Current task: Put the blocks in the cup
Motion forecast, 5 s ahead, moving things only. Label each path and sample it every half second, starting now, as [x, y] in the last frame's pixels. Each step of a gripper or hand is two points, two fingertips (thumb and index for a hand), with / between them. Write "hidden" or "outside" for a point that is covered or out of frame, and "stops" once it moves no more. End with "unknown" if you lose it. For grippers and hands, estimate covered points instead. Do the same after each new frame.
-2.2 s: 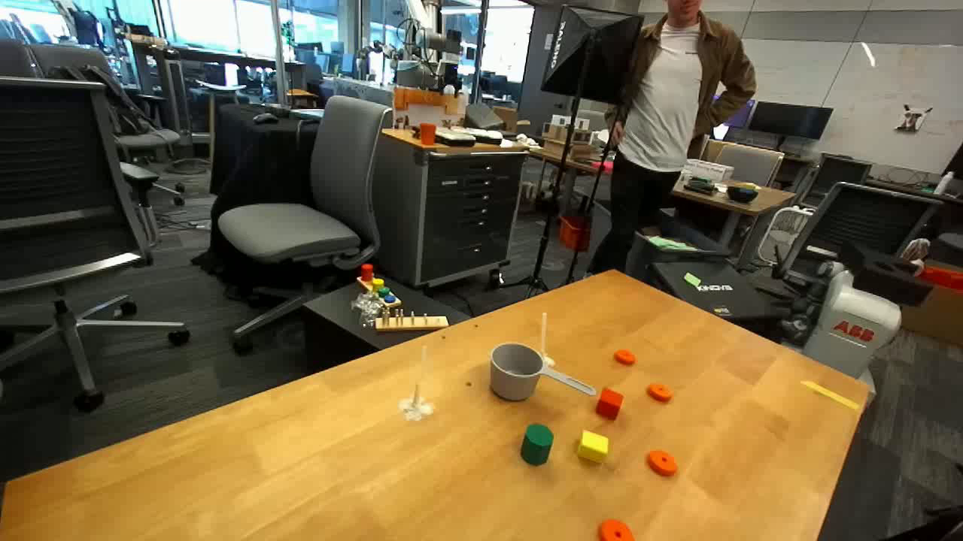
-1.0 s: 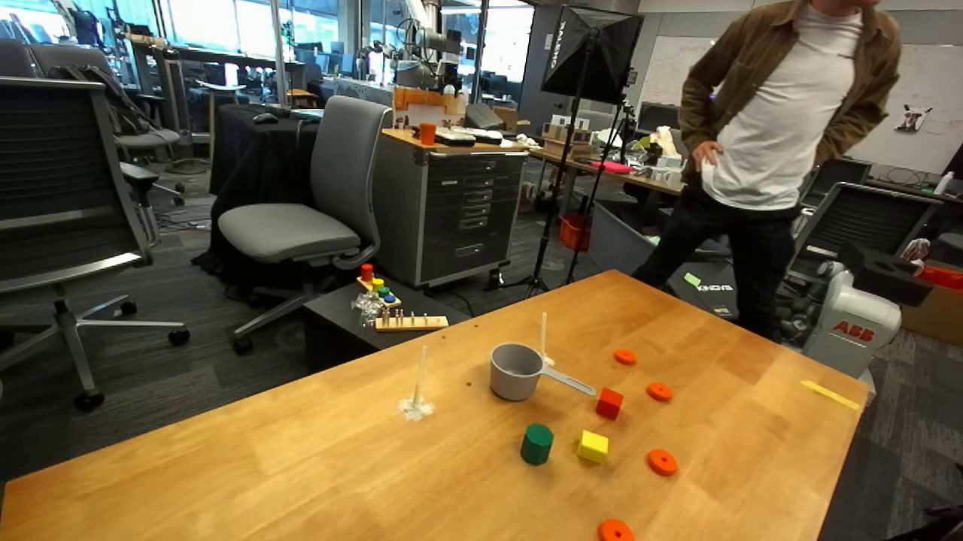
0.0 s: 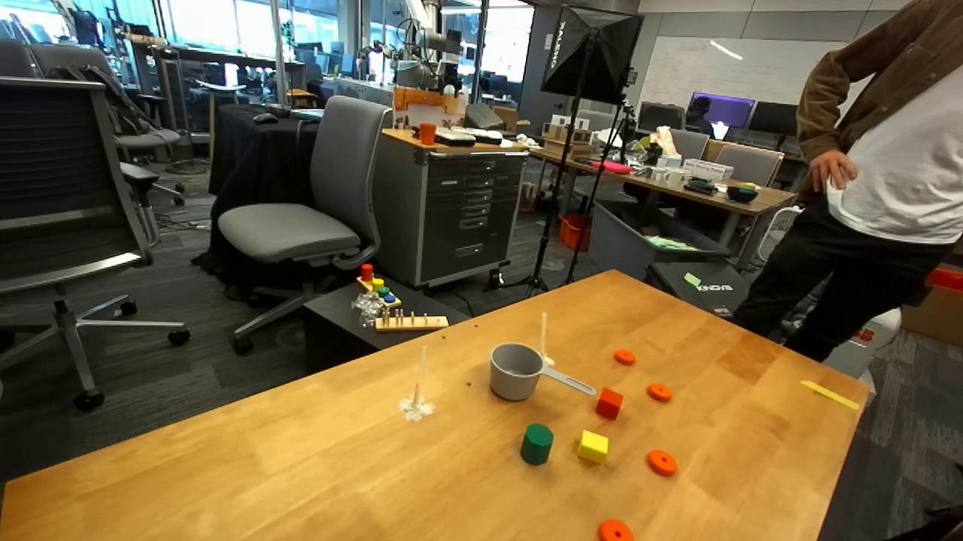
white VR controller: hidden hidden hidden [955, 415] hidden hidden hidden hidden [951, 409] [948, 423] [945, 435]
human hand on the left: [855, 167]/[841, 186] [839, 168]/[826, 187] [800, 158]/[789, 174] [776, 143]/[768, 156] [782, 146]/[773, 163] [782, 146]/[773, 164] outside outside [782, 150]/[772, 165] outside outside
human hand on the right: outside outside outside [930, 413]/[943, 430] outside outside outside outside [922, 400]/[933, 423] [916, 413]/[927, 436] [912, 424]/[922, 446]
gripper: outside outside [856, 126]/[834, 124] [739, 160]/[711, 163] [710, 224]/[683, 239] [707, 267]/[681, 288] [704, 276]/[678, 298] [681, 314]/[657, 339] [670, 354]/[647, 382] [657, 370]/[633, 398] [641, 379]/[617, 409]

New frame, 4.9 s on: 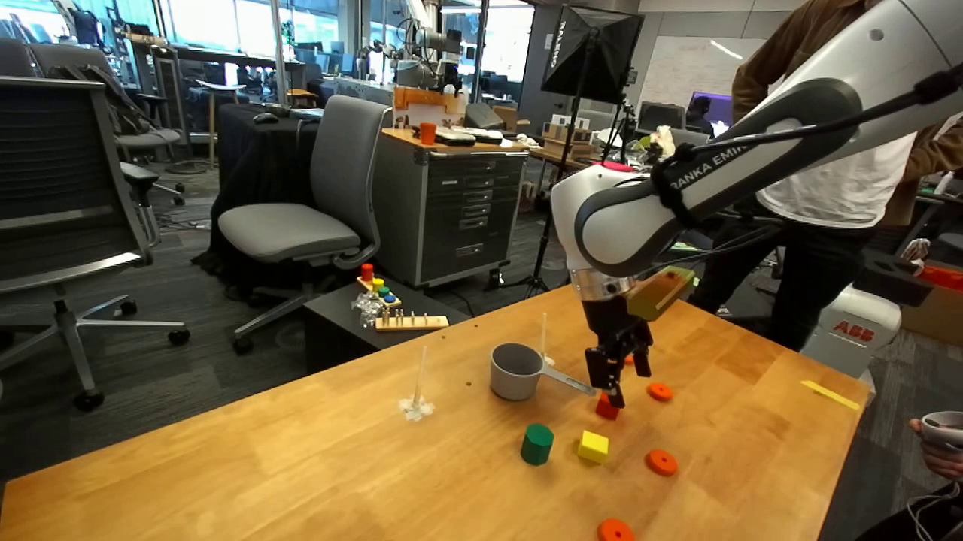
red cube block: [609, 403] [610, 402] [611, 396] [611, 385] [610, 329] [594, 306] [561, 299] [542, 296] [532, 317] [522, 347] [509, 374]
white VR controller: [945, 434] [946, 437] [951, 414] [959, 368] hidden [946, 342] [900, 337] [889, 356] [892, 370] [895, 372] [922, 359]
human hand on the right: [912, 422]/[922, 445] [913, 427]/[922, 448] [924, 406]/[932, 425] [944, 361]/[950, 380] outside [922, 333]/[922, 350] [877, 331]/[869, 341] [860, 344]/[856, 360] [860, 356]/[861, 374] [854, 354]/[865, 375] [885, 346]/[894, 365]
gripper: [644, 376]/[620, 406] [633, 385]/[613, 414] [629, 392]/[620, 406] [629, 384]/[619, 398] [628, 326]/[617, 337] [616, 307]/[605, 318] [582, 297]/[570, 308] [560, 292]/[546, 302] [551, 316]/[538, 327] [547, 325]/[530, 339] [555, 311]/[523, 336]

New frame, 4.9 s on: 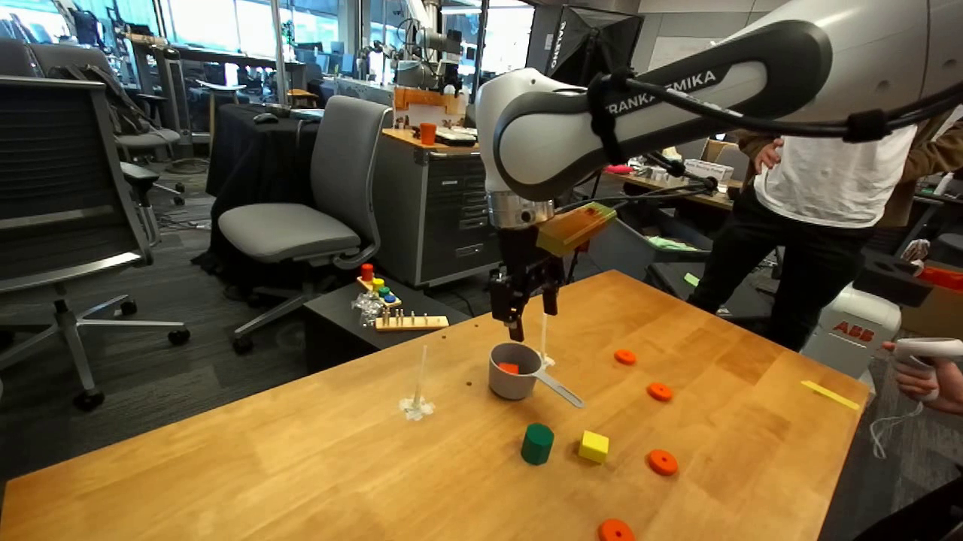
green cylinder block: [537, 443] [537, 443] [537, 443] [537, 443] [537, 443] [537, 443] [537, 443] [537, 443] [537, 443] [536, 439] [522, 418]
white VR controller: [922, 359] hidden hidden hidden hidden [957, 356] [953, 349] [946, 368] [944, 366] [946, 349] [951, 316]
human hand on the right: [885, 346]/[894, 365] outside outside outside [953, 349]/[960, 365] [935, 345]/[942, 366] [927, 340]/[935, 361] [913, 359]/[921, 380] [908, 358]/[915, 378] [913, 340]/[918, 360] [923, 308]/[925, 326]
gripper: [551, 315]/[521, 339] [605, 312]/[575, 337] [627, 345]/[601, 374] [621, 381]/[602, 419] [617, 390]/[599, 433] [605, 393]/[586, 434] [570, 398]/[550, 443] [561, 405]/[541, 452] [561, 413]/[545, 458] [550, 427]/[542, 448] [536, 410]/[527, 431]

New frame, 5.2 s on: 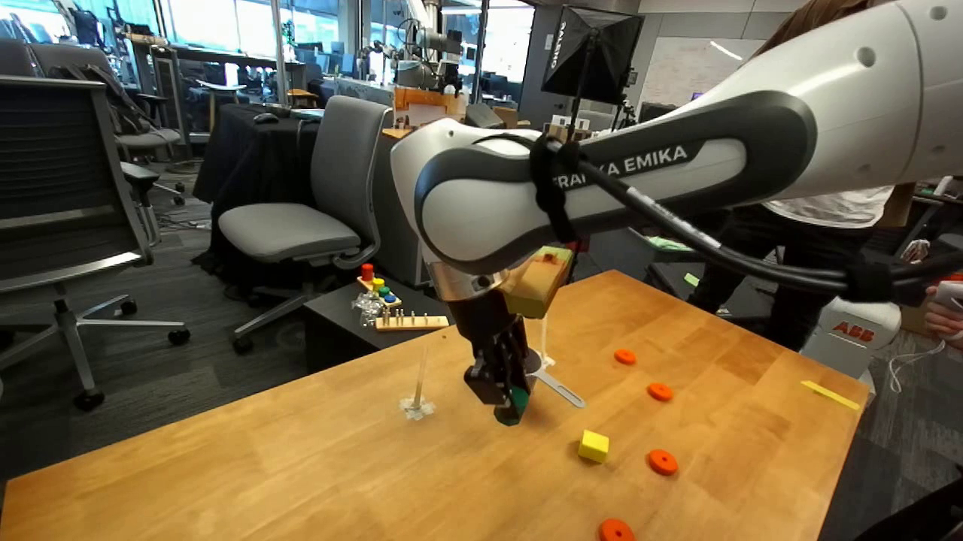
green cylinder block: [512, 404] [512, 342] [529, 325] [522, 356] [524, 358] hidden hidden hidden hidden [522, 356] [522, 356]
white VR controller: [954, 298] [943, 303] [932, 323] [928, 329] hidden hidden hidden hidden hidden hidden hidden
human hand on the right: [928, 290]/[928, 307] [919, 294]/[917, 309] [904, 312]/[902, 326] [892, 314]/[900, 334] outside outside outside outside outside outside outside
gripper: [524, 394]/[515, 414] [524, 336]/[513, 353] [545, 314]/[534, 328] [555, 318]/[535, 345] [545, 349]/[521, 384] [542, 402]/[518, 451] [567, 429]/[543, 486] [620, 426]/[600, 478] [666, 411]/[651, 460] [658, 392]/[641, 436] [626, 385]/[609, 426]

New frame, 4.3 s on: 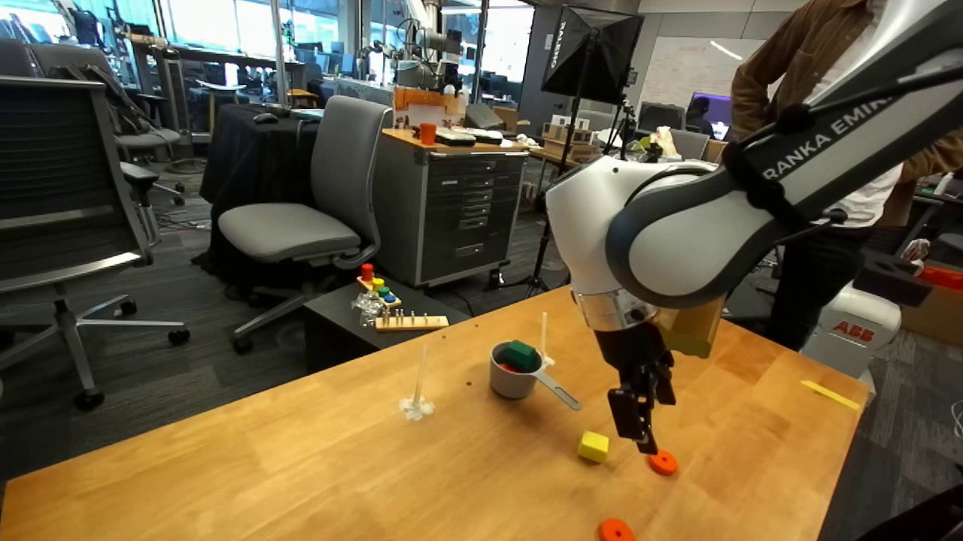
yellow cube block: [593, 446] [593, 446] [593, 446] [593, 447] [593, 450] [592, 453] [590, 440] [594, 394] [590, 353] [578, 324] [557, 324]
white VR controller: hidden hidden hidden hidden hidden hidden hidden hidden [913, 302] [887, 310] [849, 318]
human hand on the right: outside outside outside outside outside outside outside outside [907, 299]/[889, 305] [883, 307]/[862, 315] [846, 321]/[828, 326]
gripper: [667, 403]/[650, 450] [639, 382]/[622, 424] [618, 395]/[601, 437] [599, 402]/[584, 445] [592, 419]/[579, 463] [588, 443]/[582, 463] [585, 433]/[579, 448] [588, 388]/[582, 402] [587, 347]/[579, 359] [581, 312]/[572, 322] [558, 320]/[549, 331]

